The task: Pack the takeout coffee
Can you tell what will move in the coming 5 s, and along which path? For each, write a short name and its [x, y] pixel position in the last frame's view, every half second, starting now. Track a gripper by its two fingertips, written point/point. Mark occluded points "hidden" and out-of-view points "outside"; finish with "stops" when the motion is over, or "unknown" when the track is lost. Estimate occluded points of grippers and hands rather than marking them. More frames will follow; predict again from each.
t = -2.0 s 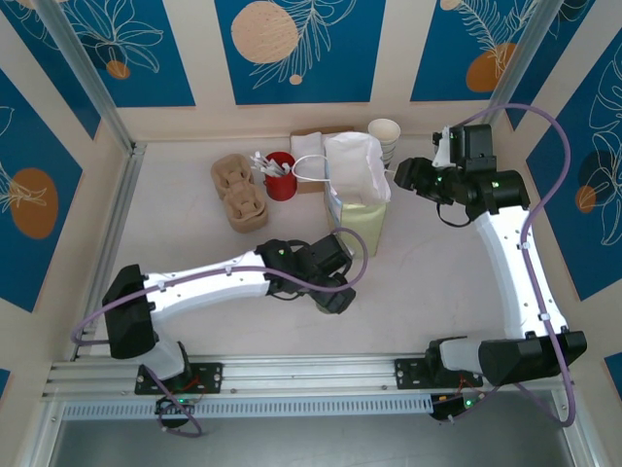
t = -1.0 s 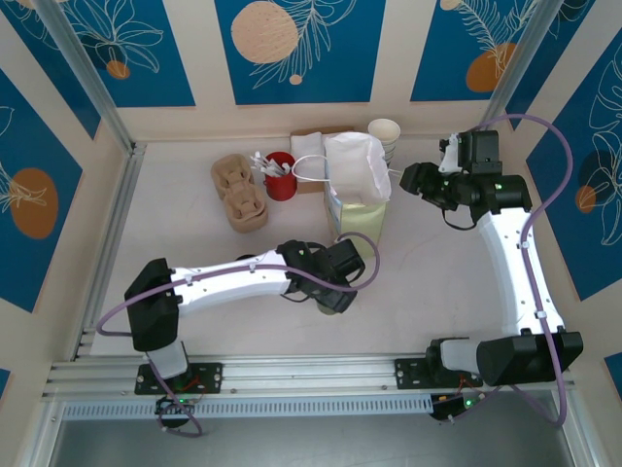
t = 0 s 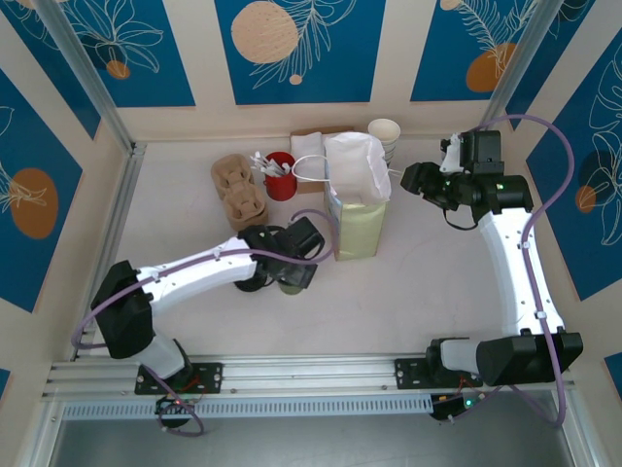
brown pulp cup carrier: [239, 190] [239, 190] [239, 190] [239, 190] [239, 190] [239, 190] [239, 190] [241, 190] [240, 179] [238, 157] [241, 143]
robot's left gripper: [276, 259]/[302, 272] [267, 254]/[296, 266] [262, 241]/[295, 254] [211, 199]/[245, 194] [208, 203]/[228, 191] [219, 204]/[235, 195] [224, 203]/[237, 195] [228, 201]/[235, 197] [232, 189]/[233, 188] [209, 163]/[210, 162] [193, 147]/[196, 146]
robot's right gripper: [406, 180]/[423, 189] [406, 180]/[423, 188] [407, 180]/[424, 188] [412, 175]/[429, 184] [420, 174]/[436, 181] [422, 178]/[437, 185] [422, 179]/[437, 186] [424, 178]/[438, 186] [425, 177]/[439, 185] [421, 168]/[434, 175] [406, 158]/[415, 163]

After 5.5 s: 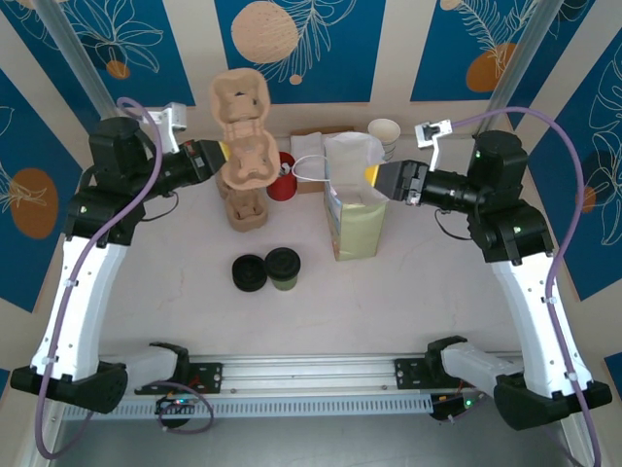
brown pulp cup carrier: [245, 128] [297, 140] [319, 144] [329, 162] [340, 181] [345, 193] [344, 196] [344, 199] [347, 198] [347, 188] [344, 172]
robot's left gripper: [225, 150]/[228, 149] [274, 160]/[277, 159] [296, 161]/[298, 161] [291, 142]/[305, 147] [325, 150]/[335, 174] [342, 180]/[347, 208] [341, 190]/[344, 210] [343, 188]/[346, 209] [346, 192]/[348, 207] [341, 175]/[346, 189] [336, 156]/[343, 168]
robot's right gripper: [366, 172]/[374, 172] [334, 182]/[341, 179] [333, 179]/[338, 177] [358, 168]/[358, 168] [371, 196]/[371, 196] [365, 221]/[365, 221] [364, 222]/[364, 222] [364, 222]/[364, 222] [370, 216]/[378, 217] [406, 189]/[420, 192] [391, 170]/[405, 173]

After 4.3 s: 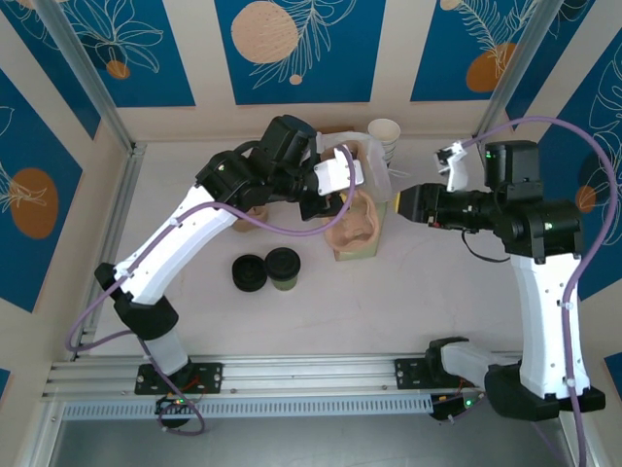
green and white paper bag: [356, 196] [356, 196] [354, 194] [354, 194] [360, 197] [363, 209] [361, 220] [360, 227] [357, 232] [356, 234] [359, 239]
brown pulp cup carrier: [349, 196] [345, 177] [343, 170] [346, 169] [352, 177] [357, 192] [356, 205] [355, 213] [350, 218] [352, 223] [356, 227]
robot's left gripper: [345, 187]/[348, 202] [337, 161]/[343, 175] [335, 153]/[342, 165] [335, 153]/[342, 165] [343, 161]/[350, 172] [351, 176]/[356, 185] [354, 197]/[358, 206] [350, 203]/[354, 212] [346, 214]/[350, 221] [349, 219]/[352, 227] [352, 226]/[355, 234]
robot's right gripper: [395, 203]/[407, 205] [397, 176]/[411, 180] [385, 167]/[399, 169] [382, 172]/[386, 173] [389, 177]/[389, 177] [390, 196]/[390, 196] [387, 201]/[387, 201] [384, 210]/[385, 210] [382, 214]/[382, 214] [381, 217]/[382, 217] [382, 224]/[382, 224]

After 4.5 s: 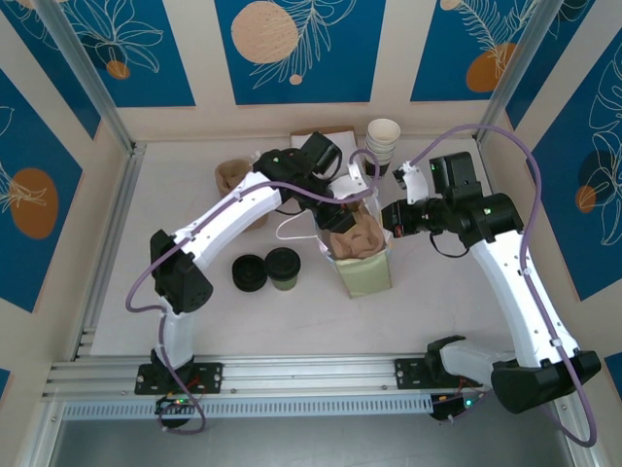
green and white paper bag: [356, 234] [359, 239] [362, 243] [364, 247] [365, 247] [366, 248] [368, 248] [372, 248] [373, 246] [376, 240] [379, 239]
brown pulp cup carrier: [352, 223] [356, 227] [360, 232] [363, 236] [364, 239] [364, 242] [366, 244] [371, 247] [373, 249] [372, 255] [372, 255]
robot's left gripper: [349, 220]/[353, 227] [352, 227]/[355, 235] [355, 232]/[358, 241] [362, 235]/[364, 244] [361, 240]/[362, 249] [359, 246]/[360, 255] [361, 247]/[363, 259] [362, 238]/[365, 265] [362, 224]/[366, 256] [367, 196]/[378, 231] [345, 186]/[361, 222]
robot's right gripper: [382, 218]/[382, 218] [382, 224]/[382, 224] [384, 227]/[384, 227] [392, 230]/[392, 230] [400, 230]/[400, 230] [404, 230]/[404, 230] [404, 232]/[404, 232] [405, 232]/[406, 232] [406, 230]/[406, 230] [404, 225]/[406, 225] [415, 201]/[438, 208]

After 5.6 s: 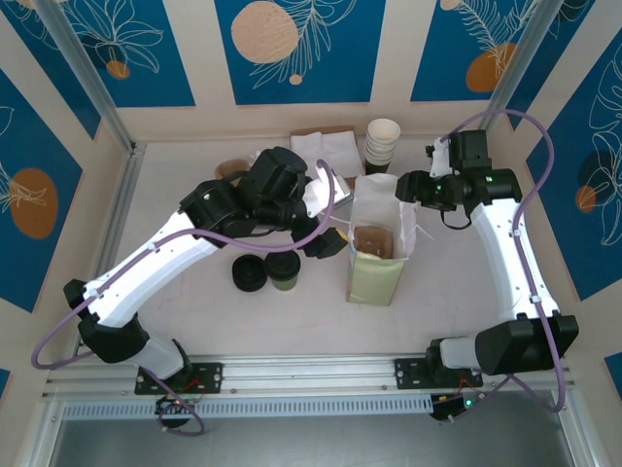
green and white paper bag: [380, 238] [383, 234] [384, 231] [380, 230] [377, 230] [373, 228] [370, 225] [368, 223] [372, 224] [375, 224] [377, 225]
brown pulp cup carrier: [372, 255] [377, 247] [381, 241] [380, 239] [379, 236] [375, 236] [367, 237] [362, 239] [365, 240] [368, 241] [370, 242]
robot's left gripper: [326, 203]/[344, 238] [326, 200]/[344, 236] [324, 201]/[343, 237] [326, 203]/[345, 237] [330, 203]/[348, 235] [327, 199]/[347, 231] [307, 191]/[333, 222] [304, 190]/[331, 221] [301, 192]/[331, 223] [283, 199]/[316, 228] [259, 222]/[295, 242]
robot's right gripper: [401, 191]/[422, 195] [405, 200]/[410, 201] [409, 195]/[409, 195] [406, 203]/[406, 203] [402, 203]/[402, 203] [398, 189]/[398, 189] [396, 181]/[396, 182] [397, 186]/[398, 186] [407, 186]/[412, 193] [436, 170]/[447, 184] [428, 190]/[439, 201]

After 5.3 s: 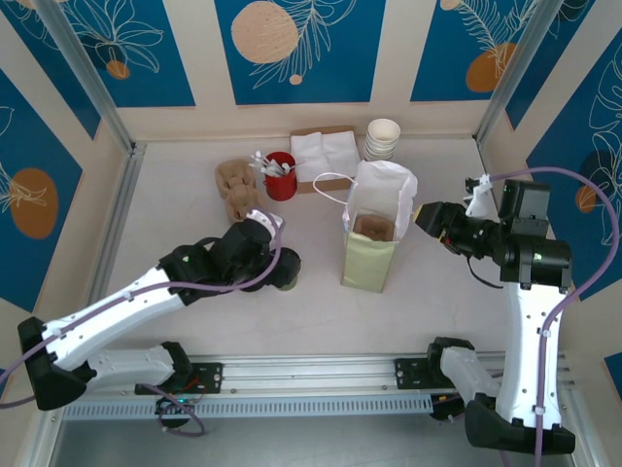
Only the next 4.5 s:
green coffee cup with black lid: [283, 269] hidden hidden hidden [285, 270] [288, 270] [288, 269] [289, 269] [291, 269] [294, 259]
robot's left gripper: [256, 242]/[291, 259] [265, 258]/[297, 272] [265, 256]/[296, 268] [268, 258]/[296, 269] [269, 258]/[298, 268] [272, 257]/[300, 267] [272, 258]/[300, 269] [274, 257]/[300, 269] [278, 257]/[300, 267] [276, 248]/[299, 258]
robot's right gripper: [416, 215]/[427, 224] [411, 231]/[422, 239] [409, 232]/[420, 240] [408, 233]/[420, 241] [408, 233]/[419, 241] [407, 233]/[419, 241] [407, 231]/[418, 239] [407, 231]/[418, 239] [407, 230]/[418, 238] [419, 187]/[431, 194]

